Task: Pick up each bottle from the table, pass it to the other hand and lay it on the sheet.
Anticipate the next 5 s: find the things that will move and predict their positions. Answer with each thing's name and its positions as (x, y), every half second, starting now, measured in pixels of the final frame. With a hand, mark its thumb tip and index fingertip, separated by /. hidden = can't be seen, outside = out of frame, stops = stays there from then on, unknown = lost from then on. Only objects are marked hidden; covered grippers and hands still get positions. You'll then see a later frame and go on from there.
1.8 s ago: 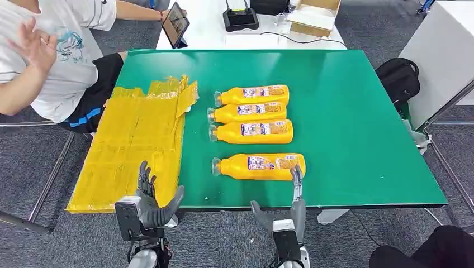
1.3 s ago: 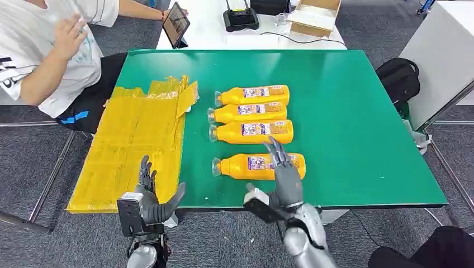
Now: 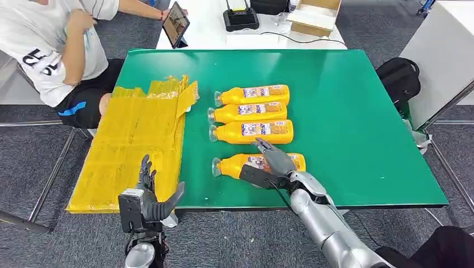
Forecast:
orange detergent bottle: (261, 167) (261, 167) (261, 167) (259, 161) (260, 161) (228, 141) (216, 152) (204, 164) (192, 173) (182, 180) (181, 182)
orange detergent bottle: (253, 133) (253, 133) (253, 133) (253, 133) (253, 133) (253, 133) (260, 146) (267, 159) (272, 168) (276, 171) (276, 171)
left robot hand: (183, 183)/(147, 155) (181, 184)/(146, 157) (180, 184)/(144, 158) (176, 181)/(140, 159) (176, 180)/(139, 158) (183, 182)/(148, 158) (192, 182)/(162, 150) (202, 182)/(175, 142) (206, 183)/(183, 141) (203, 184)/(181, 150) (201, 184)/(184, 160)
right robot hand: (250, 180)/(254, 142) (256, 181)/(260, 142) (261, 182)/(265, 142) (271, 176)/(264, 147) (273, 176)/(264, 147) (241, 162)/(247, 130) (229, 177)/(235, 143) (216, 191)/(223, 157) (205, 202)/(211, 167) (196, 208)/(199, 173) (193, 210)/(195, 172)
human hand on the left: (90, 18)/(96, 22) (101, 58)/(101, 64) (113, 98)/(106, 105) (112, 99)/(105, 106) (112, 99)/(106, 106) (113, 98)/(107, 105) (164, 119)/(160, 130) (215, 140)/(214, 155) (232, 136)/(236, 150) (198, 95)/(211, 102) (70, 79)/(84, 76)

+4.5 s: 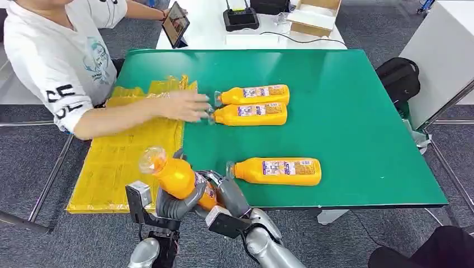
orange detergent bottle: (181, 180) (181, 182) (174, 172) (149, 147) (143, 148) (136, 149) (131, 151) (132, 152) (134, 153) (134, 149) (134, 133)
white handheld device: hidden hidden hidden (463, 249) (442, 248) (421, 248) (411, 245) (430, 236) (451, 233) (470, 239) hidden
left robot hand: (203, 184)/(181, 151) (201, 183)/(184, 160) (195, 171)/(172, 152) (172, 146)/(136, 135) (164, 150)/(139, 134) (156, 154)/(143, 134) (153, 156)/(148, 133) (165, 153)/(157, 128) (166, 148)/(160, 121) (136, 136)/(136, 109) (107, 122)/(77, 113)
right robot hand: (196, 208)/(198, 173) (192, 210)/(195, 172) (191, 210)/(197, 163) (200, 196)/(200, 145) (209, 187)/(203, 135) (218, 179)/(207, 124) (225, 173)/(210, 116) (224, 172)/(210, 116) (223, 172)/(210, 119) (222, 174)/(215, 126) (223, 173)/(233, 127)
human hand on the left: (196, 92)/(210, 98) (72, 84)/(85, 82) (95, 137)/(91, 149) (98, 137)/(93, 147) (97, 138)/(92, 150) (95, 140)/(91, 152) (95, 138)/(91, 152) (97, 129)/(93, 143) (103, 127)/(97, 142) (111, 135)/(102, 150) (106, 119)/(100, 132)
human hand on the right: (170, 10)/(186, 11) (170, 10)/(186, 11) (170, 9)/(183, 11) (171, 9)/(181, 10) (173, 14)/(183, 9) (176, 18)/(185, 9) (177, 19)/(185, 8) (175, 11)/(183, 6) (173, 6)/(181, 5) (170, 10)/(179, 11) (170, 13)/(178, 13)
second person's hand: outside outside outside (463, 249)/(447, 253) (444, 242)/(428, 244) (426, 235)/(409, 235) (419, 230)/(399, 227) (446, 230)/(416, 222) (467, 231)/(436, 221) (472, 235)/(457, 229) outside

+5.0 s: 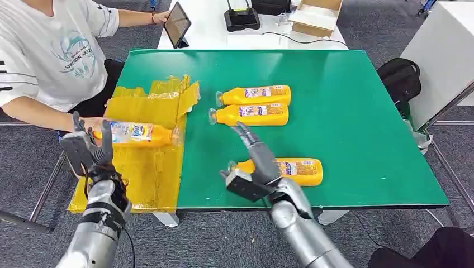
orange detergent bottle: (133, 135) (137, 112) (140, 89) (141, 84) stops
orange detergent bottle: (278, 171) (277, 170) (276, 169) (278, 167) (282, 165) (283, 158) (270, 127) (248, 130) (219, 155) (203, 164) (195, 169)
left robot hand: (106, 121)/(76, 113) (127, 137)/(92, 121) (149, 152)/(107, 129) (159, 155)/(118, 131) (166, 155)/(129, 132) (177, 158)/(142, 132) (182, 162)/(150, 132) (196, 167)/(166, 136) (214, 172)/(187, 141) (215, 175)/(194, 136) (213, 174)/(201, 142)
right robot hand: (221, 172)/(232, 127) (248, 177)/(254, 134) (275, 181)/(277, 141) (285, 180)/(283, 146) (291, 178)/(284, 149) (293, 174)/(287, 147) (277, 153)/(288, 121) (255, 160)/(269, 125) (229, 186)/(237, 149) (211, 196)/(220, 160) (203, 201)/(212, 165)
human hand on the left: (106, 121)/(99, 135) (105, 93)/(103, 100) (103, 65)/(107, 65) (129, 50)/(134, 46) (162, 37)/(167, 31) (149, 36)/(154, 33) (117, 45)/(122, 47) (127, 42)/(134, 42) (167, 33)/(176, 24) (150, 28)/(158, 20) (103, 11)/(112, 8)

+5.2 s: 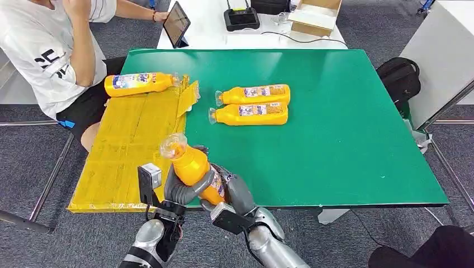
orange detergent bottle: (195, 170) (167, 147) (138, 125) (119, 121) (117, 143) (123, 154) (128, 157) (132, 158) (134, 158) (135, 158) (136, 141)
orange detergent bottle: (250, 115) (257, 133) (265, 152) (271, 170) (273, 183) (273, 184) (273, 184) (270, 176) (266, 166) stops
white handheld device: hidden hidden hidden (420, 243) (407, 247) (413, 249) (429, 246) (453, 240) (465, 238) hidden hidden
left robot hand: (211, 173)/(204, 148) (184, 151)/(165, 130) (157, 128)/(127, 112) (139, 126)/(115, 107) (137, 153)/(139, 123) (141, 162)/(144, 134) (150, 163)/(150, 135) (167, 159)/(156, 129) (162, 147)/(135, 122) (121, 122)/(77, 108) (134, 142)/(87, 124)
right robot hand: (202, 201)/(212, 166) (205, 194)/(209, 155) (208, 187)/(206, 144) (212, 182)/(205, 135) (216, 181)/(206, 130) (216, 181)/(206, 130) (217, 181)/(206, 131) (221, 178)/(212, 130) (221, 175)/(220, 129) (207, 179)/(220, 133) (248, 154)/(258, 119)
human hand on the left: (77, 1)/(87, 1) (142, 59)/(150, 64) (206, 117)/(213, 127) (240, 156)/(243, 171) (236, 157)/(237, 172) (214, 84)/(222, 96) (197, 82)/(202, 98) (227, 160)/(230, 180) (205, 152)/(205, 165) (136, 128)/(130, 139) (117, 122)/(116, 137)
second person's hand: outside outside outside (419, 226)/(409, 231) (416, 232)/(399, 229) (421, 235)/(404, 232) (440, 237)/(418, 231) (464, 241)/(438, 225) (473, 247)/(450, 220) outside outside

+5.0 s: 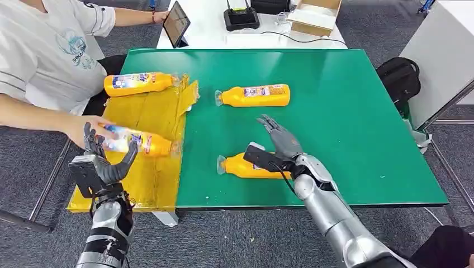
orange detergent bottle: (136, 141) (137, 125) (137, 109) (137, 96) stops
orange detergent bottle: (266, 166) (267, 166) (268, 167) (270, 165) (272, 162) (272, 163) (272, 162) (273, 162) (274, 161) (253, 145) (259, 120)
left robot hand: (134, 142)/(87, 124) (141, 145)/(97, 126) (148, 148)/(106, 128) (154, 152)/(114, 131) (154, 156)/(114, 134) (153, 158)/(114, 135) (154, 159)/(116, 136) (155, 159)/(118, 138) (157, 160)/(120, 139) (159, 160)/(123, 140) (175, 159)/(146, 133)
right robot hand: (248, 154)/(258, 119) (254, 164)/(258, 128) (261, 174)/(258, 136) (266, 180)/(259, 144) (261, 175)/(257, 147) (266, 175)/(263, 147) (274, 175)/(270, 147) (278, 175)/(272, 147) (281, 175)/(273, 147) (265, 164)/(261, 134) (266, 145)/(280, 111)
human hand on the left: (117, 122)/(116, 137) (109, 106)/(109, 118) (102, 90)/(103, 99) (97, 79)/(100, 87) (100, 95)/(103, 104) (99, 102)/(103, 111) (110, 89)/(115, 96) (129, 68)/(134, 70) (147, 46)/(154, 44) (134, 32)/(139, 36) (201, 71)/(200, 80)

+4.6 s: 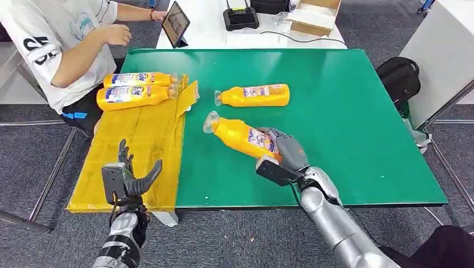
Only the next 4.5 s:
orange detergent bottle: (245, 139) (262, 115) (242, 135) (217, 146) (191, 158) (182, 161) (181, 161) (158, 151) (108, 127) (120, 137)
orange detergent bottle: (254, 96) (254, 96) (273, 123) (274, 143) (275, 163) (276, 167) stops
white handheld device: hidden hidden hidden hidden hidden hidden hidden hidden (438, 246) (416, 245)
left robot hand: (160, 161)/(124, 140) (179, 158)/(152, 131) (205, 165)/(187, 124) (207, 167)/(187, 126) (209, 170)/(187, 129) (205, 170)/(193, 138) (202, 168)/(192, 145) (181, 153)/(159, 139) (135, 124)/(93, 123) (133, 150)/(129, 118)
right robot hand: (258, 160)/(257, 130) (267, 141)/(285, 106) (247, 159)/(260, 124) (225, 172)/(233, 137) (202, 185)/(207, 151) (194, 189)/(196, 154) (187, 190)/(192, 153) (183, 188)/(190, 145) (198, 173)/(200, 124) (213, 170)/(208, 115)
human hand on the left: (127, 30)/(132, 36) (220, 81)/(217, 90) (228, 113)/(233, 122) (167, 76)/(176, 83) (105, 40)/(120, 43) (102, 34)/(113, 38) (139, 39)/(149, 38) (158, 43)/(168, 39) (150, 45)/(158, 41) (149, 46)/(156, 43)
human hand on the right: (165, 18)/(173, 13) (166, 7)/(173, 10) (167, 4)/(174, 8) (167, 12)/(173, 11) (166, 19)/(173, 14) (165, 12)/(172, 13) stops
second person's hand: outside outside outside outside outside outside outside outside (430, 232)/(424, 242) (415, 224)/(407, 231)

